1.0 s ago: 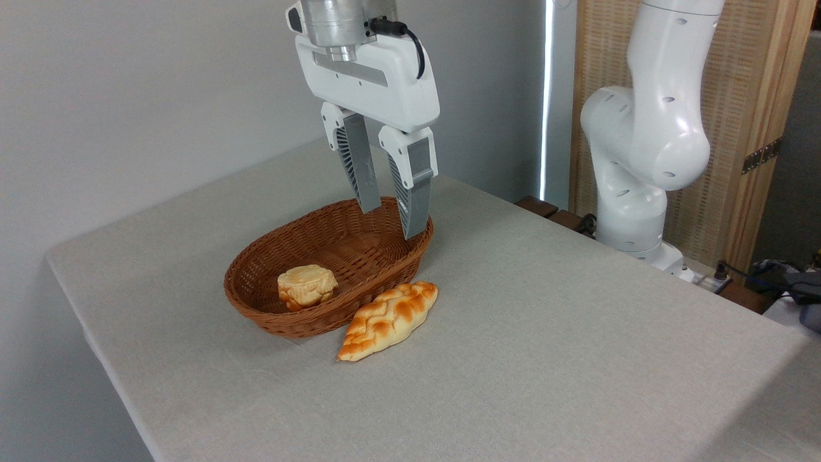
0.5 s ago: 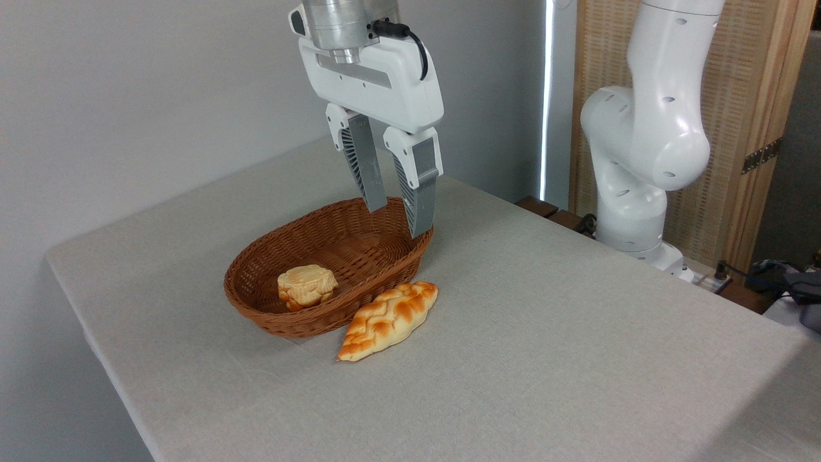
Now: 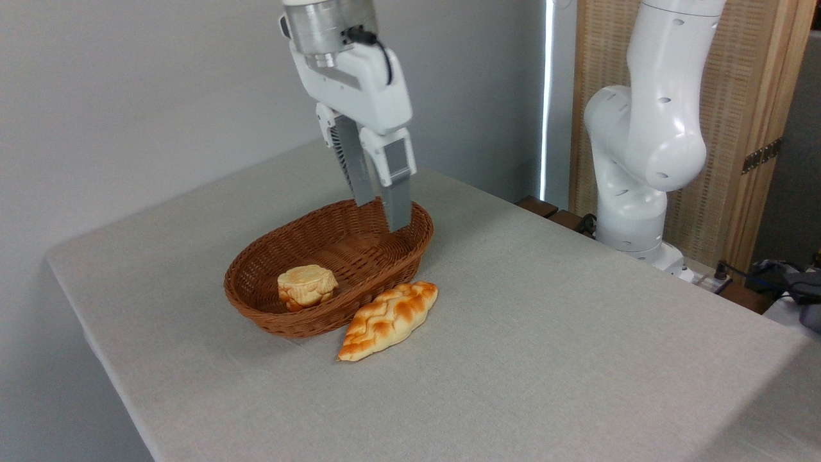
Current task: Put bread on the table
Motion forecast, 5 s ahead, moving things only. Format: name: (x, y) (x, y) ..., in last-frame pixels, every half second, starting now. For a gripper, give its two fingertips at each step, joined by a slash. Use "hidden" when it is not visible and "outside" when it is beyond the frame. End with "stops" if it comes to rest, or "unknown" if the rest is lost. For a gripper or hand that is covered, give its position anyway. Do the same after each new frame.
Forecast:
round golden bread roll: (307, 287) (307, 287) (307, 287) (306, 284) (305, 278) (304, 272) (337, 264) (378, 255) (394, 284) (403, 324) (413, 363)
robot gripper: (364, 203)/(399, 228) (342, 230)/(365, 255) (319, 256)/(331, 281) (309, 267)/(315, 290) (308, 268)/(313, 288) (306, 269)/(311, 287) (334, 260)/(348, 278) (369, 249)/(395, 269) (381, 269)/(414, 293) (388, 298)/(427, 326) (395, 327)/(440, 359)

